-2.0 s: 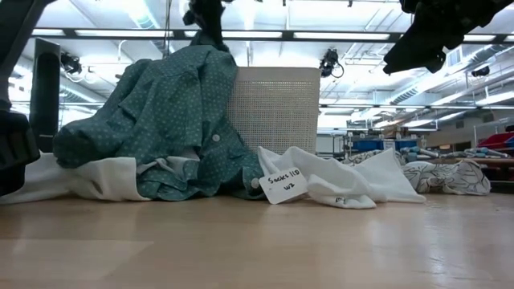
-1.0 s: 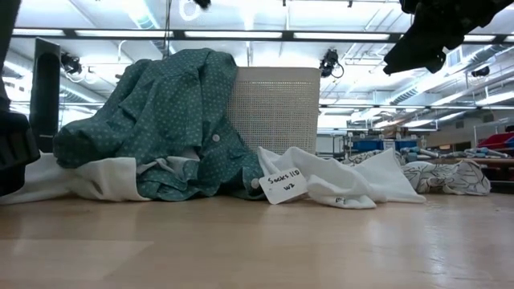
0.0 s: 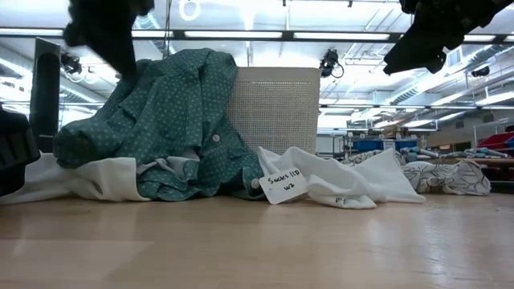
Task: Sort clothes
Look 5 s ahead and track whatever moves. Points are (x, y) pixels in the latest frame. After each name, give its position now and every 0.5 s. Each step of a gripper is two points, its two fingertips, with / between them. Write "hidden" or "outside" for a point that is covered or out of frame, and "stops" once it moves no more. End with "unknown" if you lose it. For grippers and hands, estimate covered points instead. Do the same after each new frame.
green polka-dot shirt: (169, 128) (169, 130) (171, 129) (182, 106) (183, 84) (180, 64) (181, 72) (178, 95) (176, 103) stops
robot's left gripper: (130, 82)/(136, 78) (133, 131)/(141, 126) (149, 116)/(150, 116) outside outside outside outside (207, 9)/(207, 9) (204, 73)/(204, 73) (202, 86)/(206, 85) (200, 54)/(204, 51)

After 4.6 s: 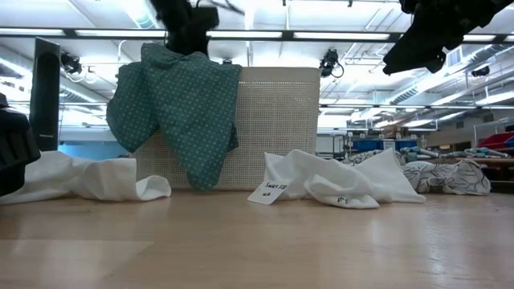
green polka-dot shirt: (175, 106) (175, 106) (175, 106) (175, 106) (175, 106) (175, 106) (180, 105) (189, 74) (179, 67) (166, 82) (164, 94)
robot's left gripper: (206, 76)/(210, 75) (191, 58)/(196, 55) (185, 49)/(188, 45) (170, 30)/(174, 25) (131, 59)/(135, 56) (139, 113)/(143, 106) (173, 116)/(178, 110) (205, 47)/(205, 46) outside outside (214, 46)/(215, 46)

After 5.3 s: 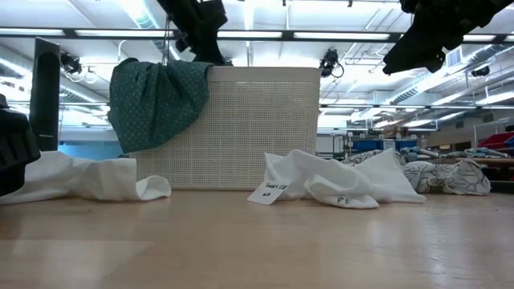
robot's left gripper: (219, 67)/(221, 67) (208, 61)/(212, 60) (182, 45)/(186, 42) (160, 60)/(165, 55) (143, 71)/(148, 66) (118, 96)/(124, 90) (98, 135)/(103, 133) (132, 136)/(133, 136) (165, 89)/(165, 89) (176, 49)/(176, 49) (171, 30)/(171, 30)

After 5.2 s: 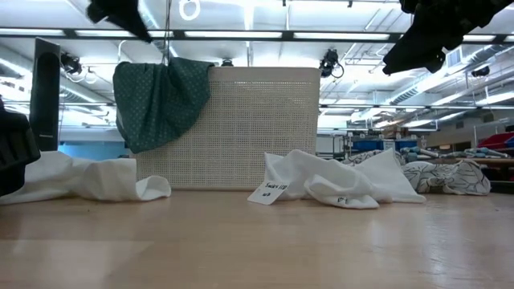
green polka-dot shirt: (161, 100) (161, 100) (161, 100) (162, 97) (167, 85) (177, 63) hidden hidden hidden hidden hidden
robot's left gripper: (150, 44)/(150, 44) (114, 76)/(114, 76) (116, 140)/(116, 140) (147, 131)/(147, 131) (178, 85)/(178, 85) (191, 37)/(191, 37) (199, 5)/(199, 5) (205, 50)/(205, 50) (211, 82)/(211, 82) (226, 152)/(226, 152) (229, 139)/(229, 139)

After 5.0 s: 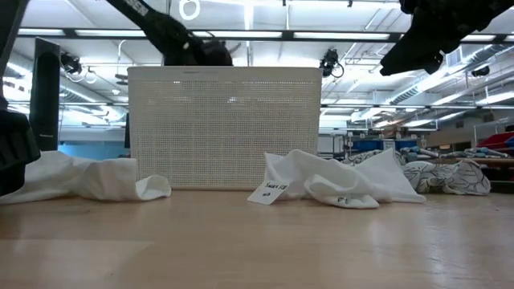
black Puma underwear: (14, 153) (14, 153) (14, 153) (14, 153) (14, 153) (14, 153) (14, 153) (14, 153) (14, 153) (14, 153) (18, 139)
robot's left gripper: (229, 139)/(229, 139) (215, 64)/(215, 64) (174, 25)/(174, 25) (108, 30)/(108, 30) (51, 46)/(51, 46) (37, 52)/(37, 51) (37, 66)/(42, 51) outside outside outside outside

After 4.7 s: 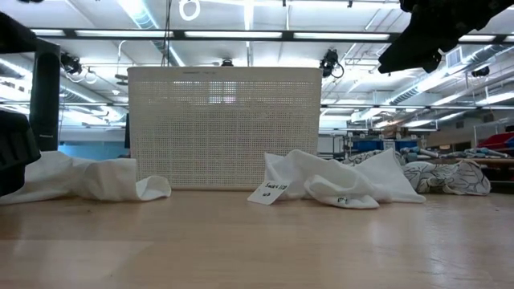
black Puma underwear: (14, 153) (20, 130) (53, 111) (78, 104) (86, 123) (96, 154) (100, 166) stops
robot's left gripper: outside outside outside outside outside outside outside outside (156, 25)/(153, 19) (132, 80)/(126, 67) (121, 121)/(117, 117)

